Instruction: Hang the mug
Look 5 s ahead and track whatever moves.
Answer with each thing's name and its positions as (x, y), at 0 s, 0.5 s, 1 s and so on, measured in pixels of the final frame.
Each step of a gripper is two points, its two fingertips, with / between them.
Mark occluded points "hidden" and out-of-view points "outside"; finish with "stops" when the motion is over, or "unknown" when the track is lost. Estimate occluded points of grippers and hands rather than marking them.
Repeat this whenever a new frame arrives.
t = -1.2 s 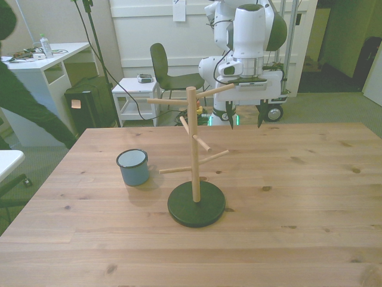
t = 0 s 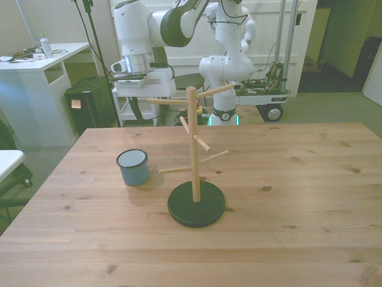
blue enamel mug: (134, 167) (134, 167) (134, 167) (134, 167) (134, 167) (134, 167) (134, 167) (137, 167) (140, 155) (141, 137) (142, 109)
robot gripper: (141, 123)/(163, 126) (123, 127)/(143, 130) (105, 131)/(124, 134) (96, 139)/(115, 142) (102, 151)/(122, 154) (109, 162)/(130, 165) (117, 166)/(134, 167) (125, 165)/(132, 166) (128, 153)/(131, 154) (128, 135)/(132, 135) (127, 107)/(132, 106)

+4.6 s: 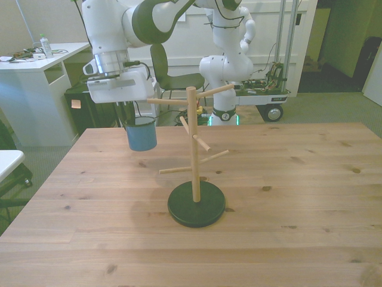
blue enamel mug: (141, 133) (142, 102) (135, 86) (124, 83) (123, 86) (122, 90) (127, 95) (152, 108) (158, 116) (159, 123) (159, 129)
wooden mug tree with dark base: (195, 160) (195, 160) (195, 160) (195, 160) (195, 160) (195, 160) (194, 161) (192, 163) (190, 164) (188, 165) (187, 166)
robot gripper: (128, 132)/(132, 131) (127, 101)/(132, 100) (118, 82)/(124, 81) (105, 77)/(111, 75) (103, 78)/(110, 78) (102, 80)/(108, 80) (105, 85)/(112, 85) (128, 101)/(136, 100) (133, 106)/(142, 106) (133, 108)/(143, 109) (126, 93)/(144, 94)

